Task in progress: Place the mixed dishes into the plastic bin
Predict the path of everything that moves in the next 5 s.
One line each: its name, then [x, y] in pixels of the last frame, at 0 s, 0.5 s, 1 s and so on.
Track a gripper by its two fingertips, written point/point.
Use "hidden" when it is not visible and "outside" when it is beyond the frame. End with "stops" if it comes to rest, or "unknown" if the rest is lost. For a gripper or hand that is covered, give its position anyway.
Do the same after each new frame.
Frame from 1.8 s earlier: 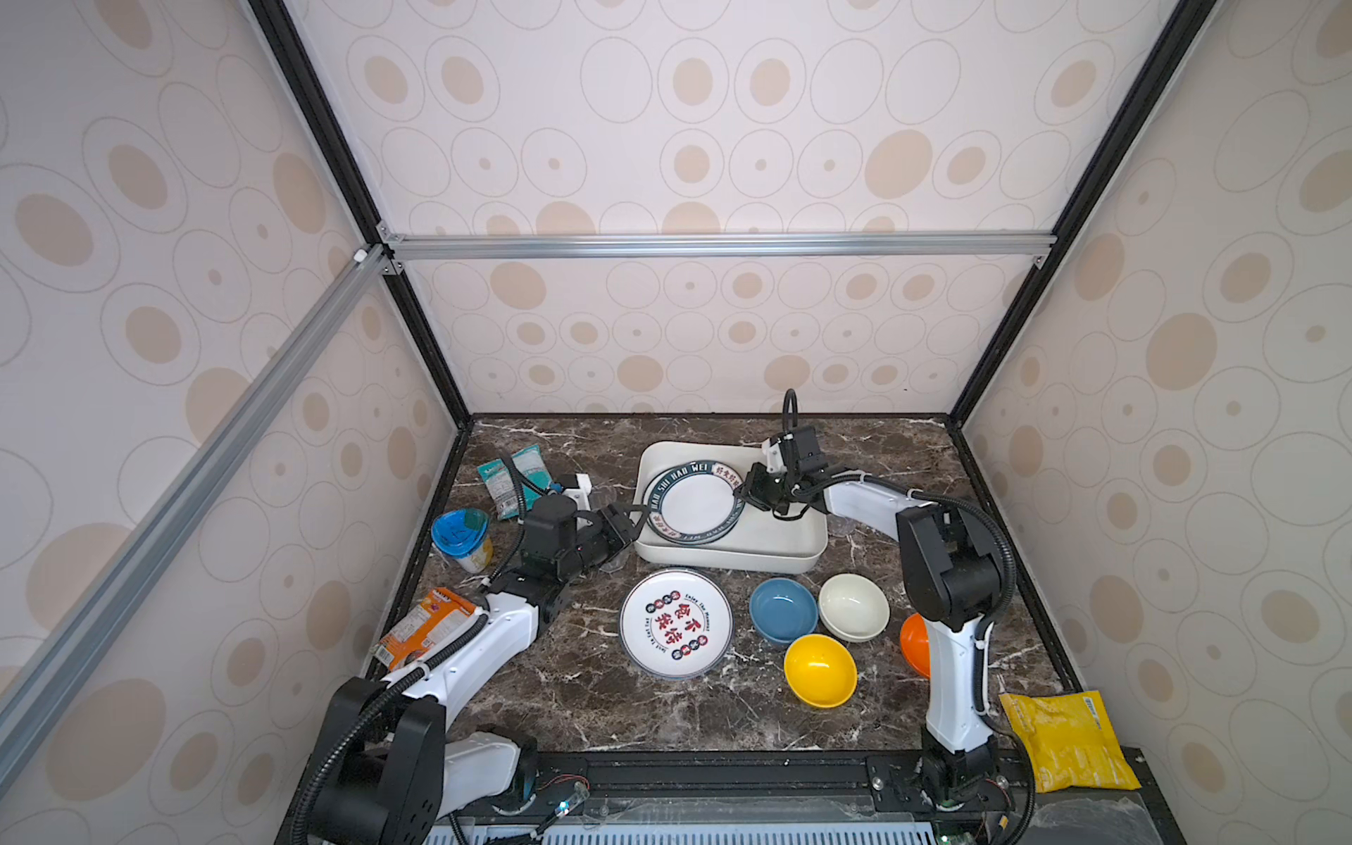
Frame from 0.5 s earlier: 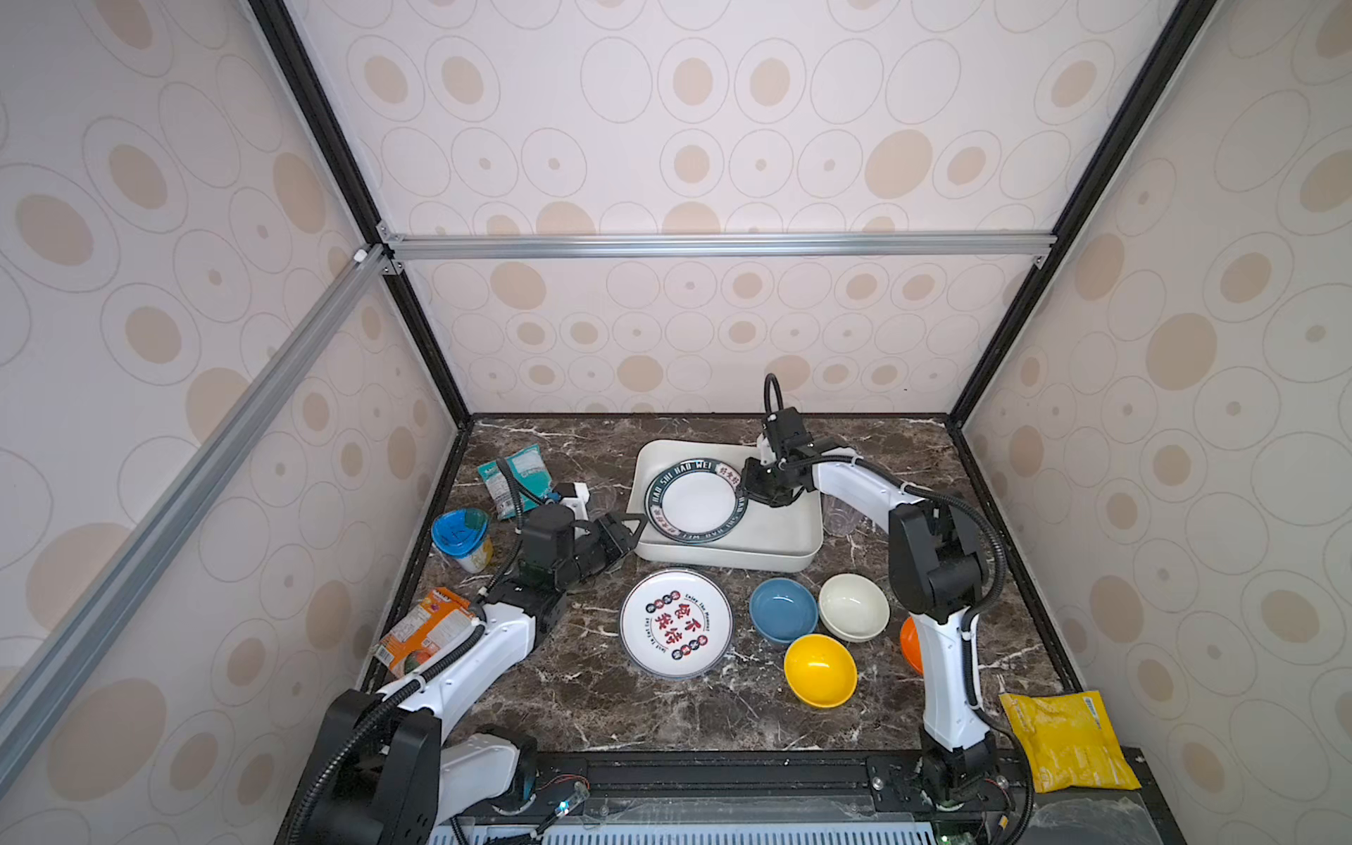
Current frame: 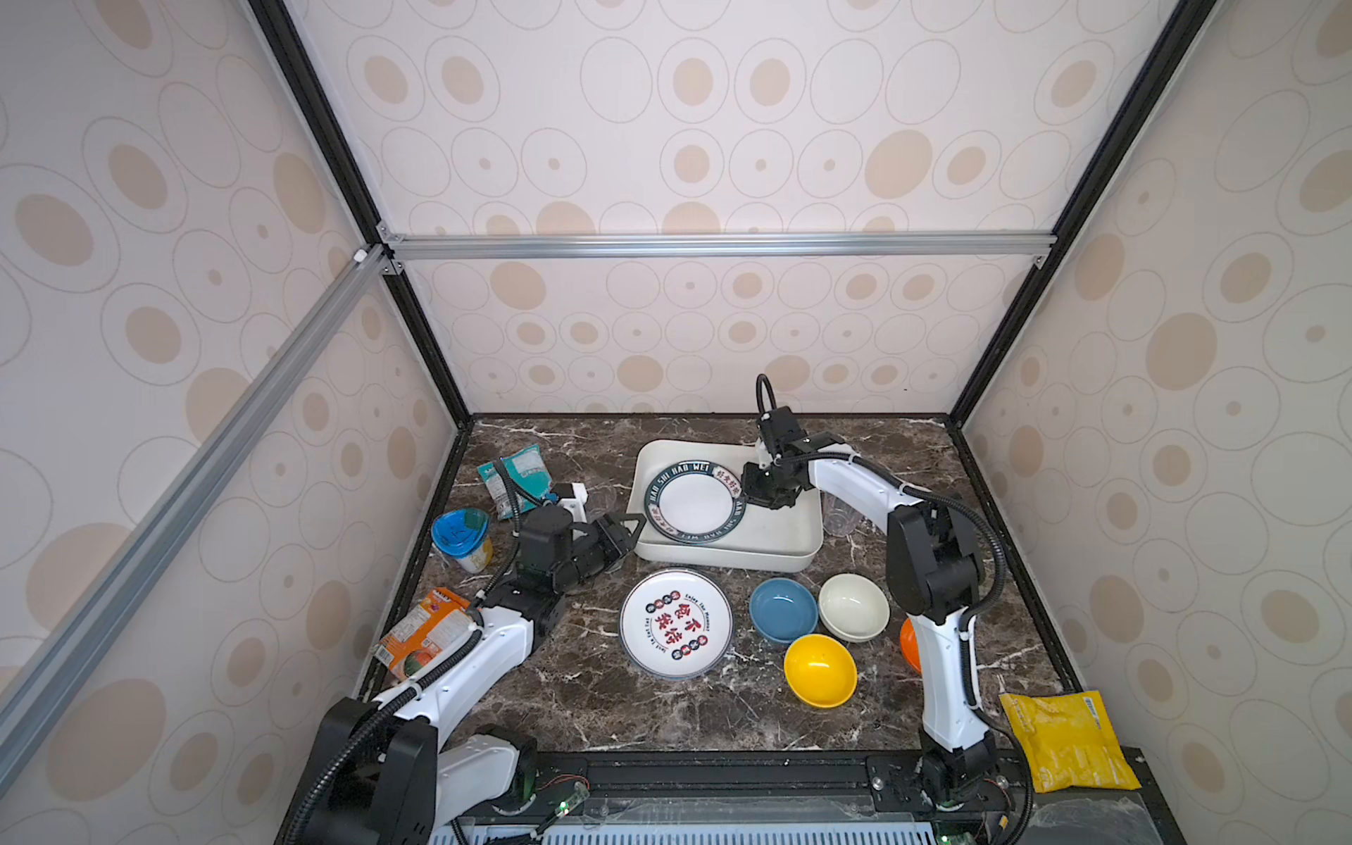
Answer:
robot's left gripper: [630, 531]/[644, 519] [627, 532]/[641, 520] [608, 555]/[627, 544] [606, 605]/[626, 593] [615, 631]/[632, 620] [620, 636]/[634, 626] [626, 634]/[633, 629] [629, 627]/[631, 625] [626, 628]/[628, 627] [626, 624]/[628, 623] [633, 606]/[635, 605]
robot's right gripper: [740, 499]/[751, 501] [733, 504]/[744, 507] [753, 511]/[768, 513] [733, 579]/[747, 577] [722, 605]/[736, 601] [720, 608]/[732, 605] [719, 609]/[731, 605] [720, 605]/[732, 602] [717, 604]/[732, 601] [719, 602]/[733, 599] [731, 567]/[748, 566]

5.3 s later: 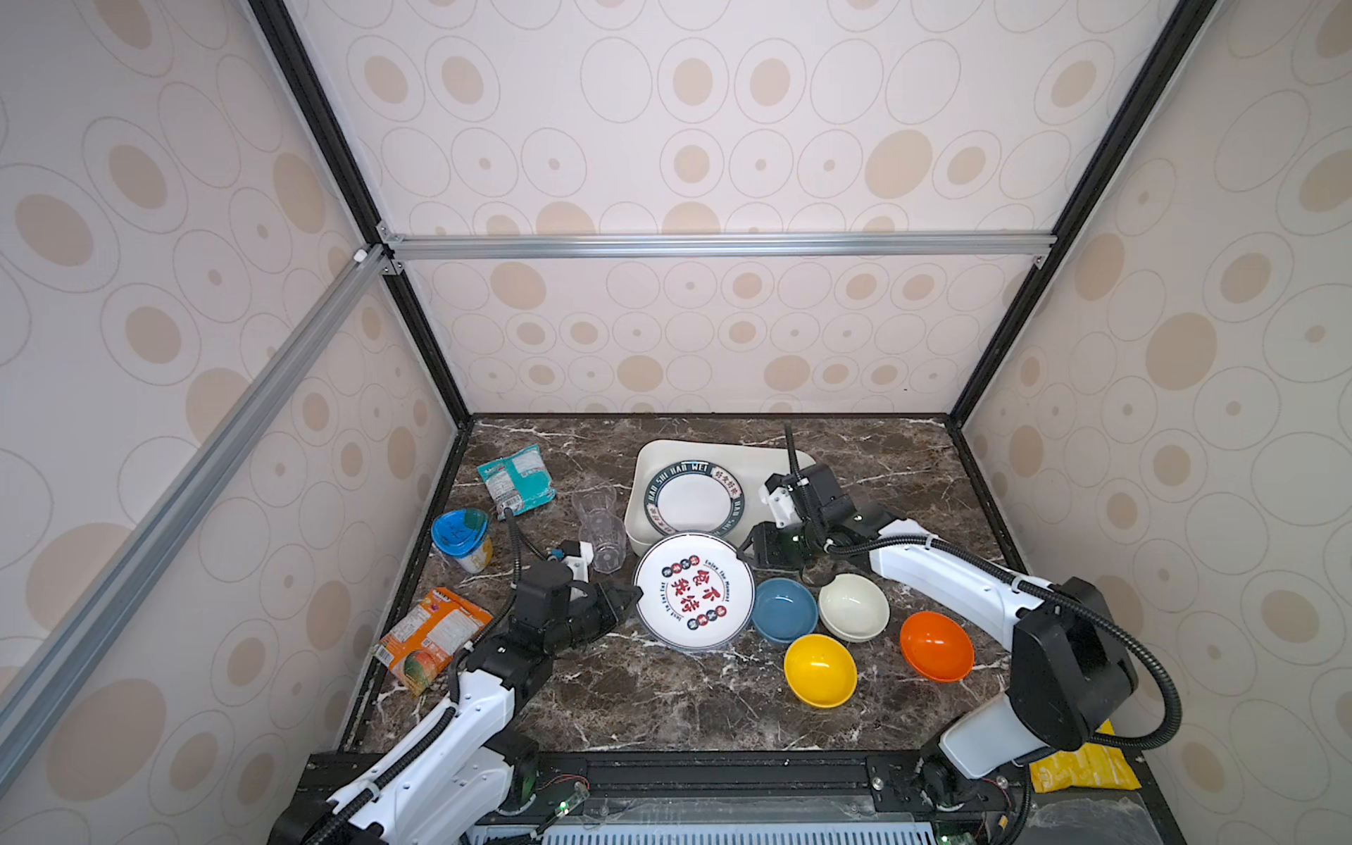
white plate with red characters: [693, 591] [695, 569] [704, 542] [715, 506] [709, 489] [699, 494] stops
robot's left gripper: [638, 593]/[640, 592] [641, 575]/[643, 574] [641, 549]/[650, 540] [627, 524]/[639, 513] [624, 531]/[636, 519] [622, 538]/[634, 526] stops
robot's right gripper: [737, 555]/[754, 557] [733, 547]/[737, 548] [740, 522]/[742, 523] [755, 494]/[757, 495] [746, 477]/[748, 478] [733, 482]/[734, 483] [729, 484]/[730, 485] [727, 484]/[732, 487] [728, 489]/[736, 493] [731, 495]/[739, 499] [744, 497]/[749, 500]

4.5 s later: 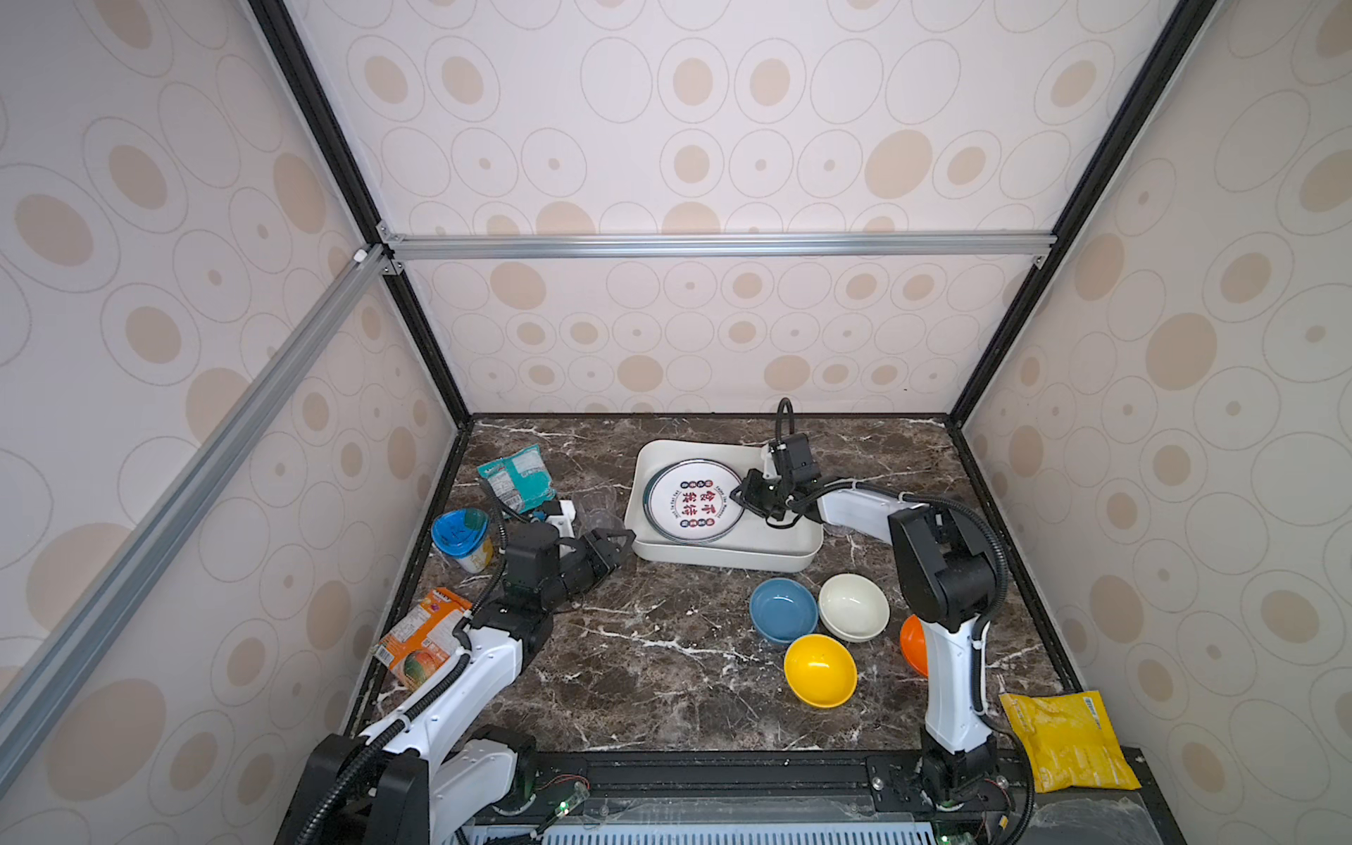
robot's left gripper: [621, 547]/[633, 535] [621, 548]/[633, 536] [621, 548]/[632, 536] [617, 546]/[629, 534] [617, 532]/[635, 520] [669, 528]/[692, 520] [710, 534]/[734, 532] [731, 540]/[756, 541] stops
robot's right gripper: [731, 495]/[739, 499] [744, 497]/[749, 500] [742, 497]/[746, 499] [746, 491]/[755, 495] [764, 491]/[779, 496] [800, 517]/[819, 523] [844, 550]/[866, 558] [869, 590]/[891, 601] [869, 614]/[890, 626] [864, 624]/[884, 637] [862, 626]/[875, 634]

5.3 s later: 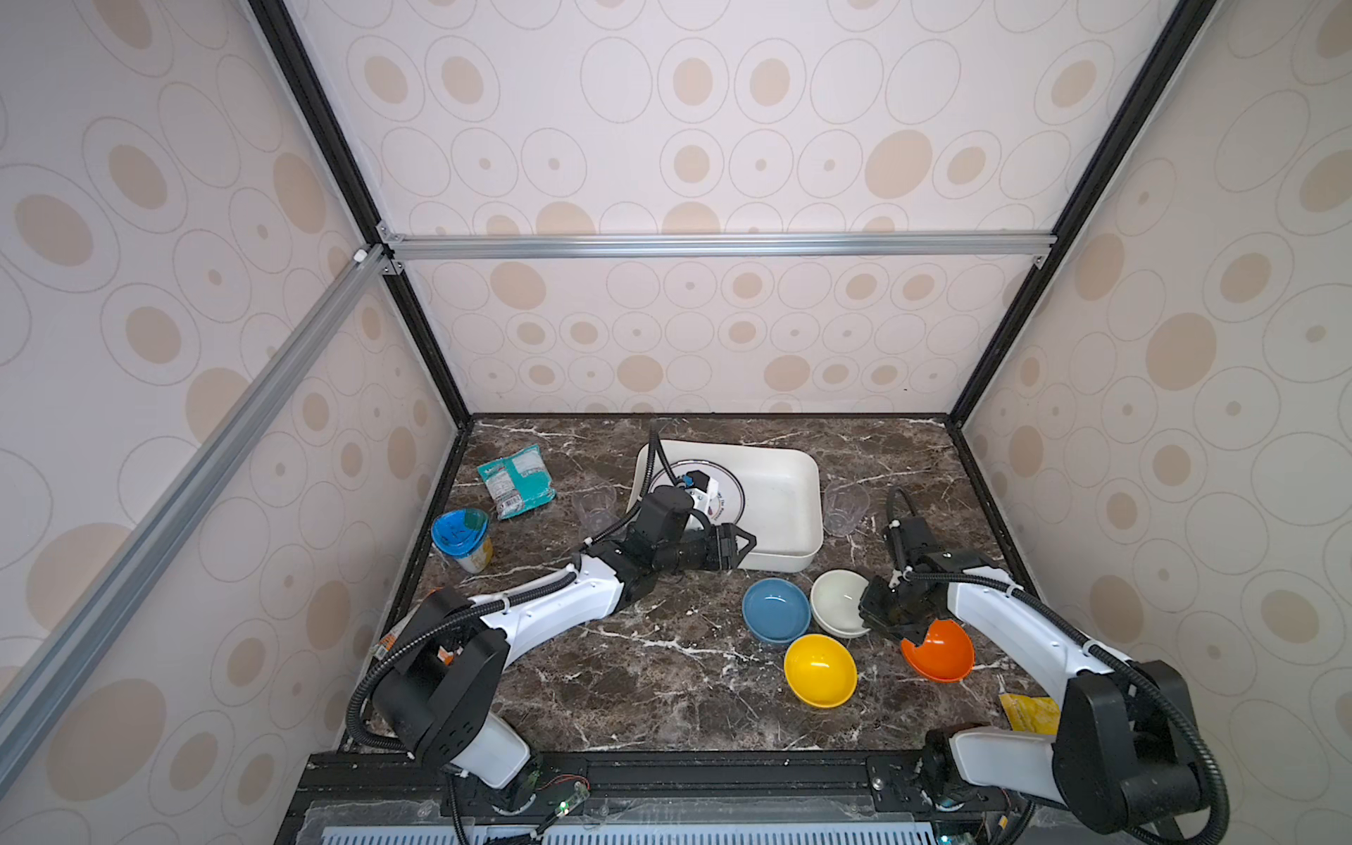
cream bowl: [843, 604] [845, 611] [851, 583] [837, 530] [805, 478] [780, 463] [770, 468] stops
robot's left gripper: [731, 542]/[756, 542] [731, 543]/[756, 543] [730, 541]/[755, 541] [714, 525]/[740, 522] [707, 520]/[733, 516] [702, 519]/[727, 513] stops
robot's right gripper: [865, 625]/[872, 630] [873, 628]/[876, 630] [882, 600]/[885, 602] [865, 545]/[868, 546] [826, 488]/[828, 489] [798, 476]/[801, 477] [794, 482]/[796, 483] [794, 484]/[796, 485] [794, 484]/[798, 486] [790, 476]/[799, 480] [799, 466]/[812, 471]

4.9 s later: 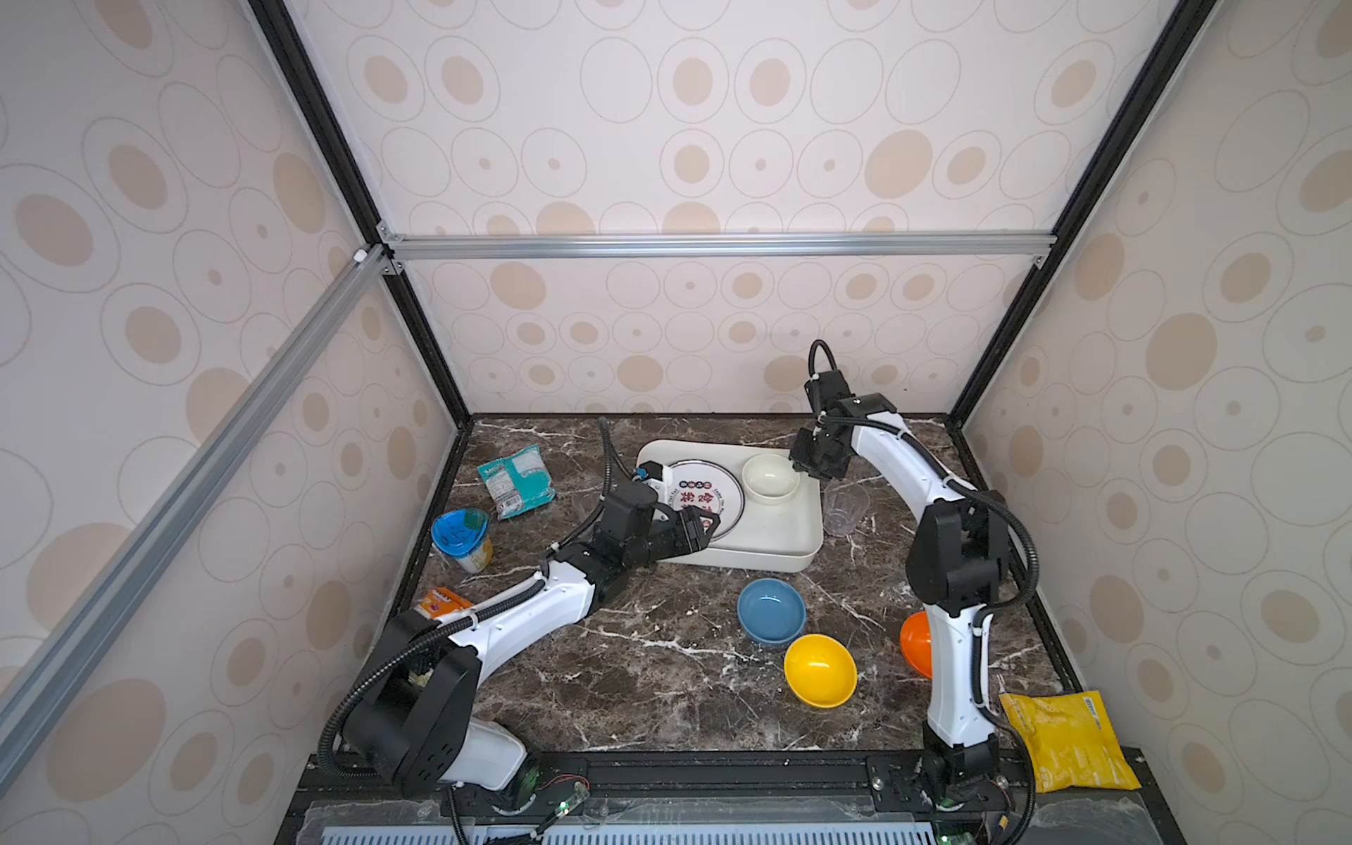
yellow bowl: [820, 670] [820, 670] [820, 670] [820, 670] [820, 670] [820, 670] [822, 665] [827, 647] [826, 609] [805, 540] [786, 484]
robot's left gripper: [693, 525]/[717, 519] [694, 524]/[719, 518] [712, 524]/[737, 519] [729, 529]/[754, 527] [730, 530]/[755, 528] [732, 533]/[756, 530] [731, 535]/[755, 533] [731, 536]/[755, 533] [730, 533]/[754, 531] [714, 522]/[739, 517] [699, 522]/[726, 513]
robot's right gripper: [796, 469]/[808, 474] [807, 473]/[824, 480] [835, 513]/[857, 521] [866, 560]/[889, 571] [859, 598]/[881, 609] [836, 649]/[857, 657] [836, 661]/[849, 665] [850, 661]/[853, 662] [856, 620]/[859, 621] [827, 550]/[830, 551] [811, 492]/[813, 493]

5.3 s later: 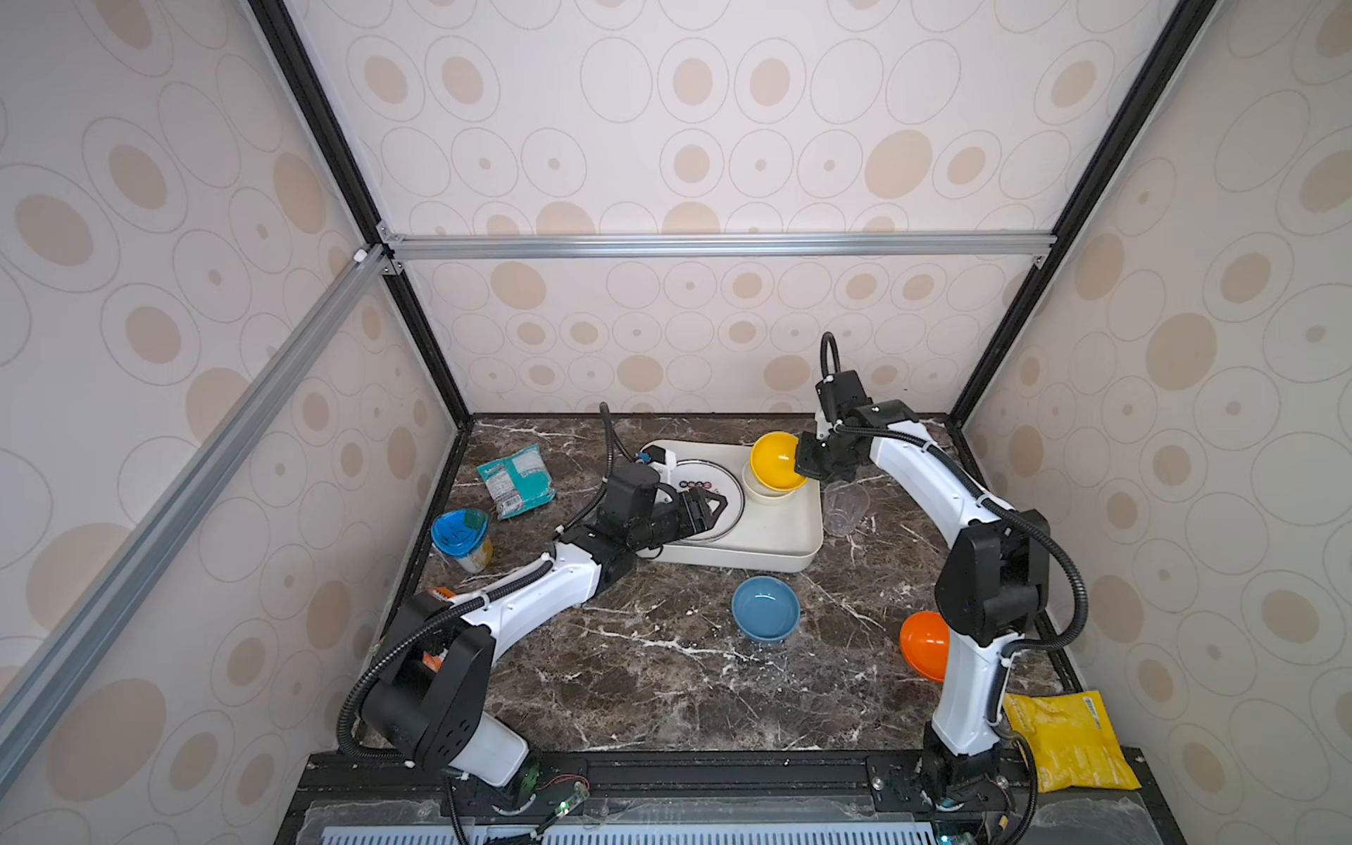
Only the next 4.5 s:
robot's right gripper: [802, 471]/[804, 472] [800, 464]/[803, 465] [793, 471]/[796, 472] [792, 475]/[794, 476] [790, 474]/[793, 475] [789, 477]/[795, 479] [789, 471]/[800, 474] [811, 463]/[826, 467] [866, 515]/[888, 524] [923, 585]/[952, 608]

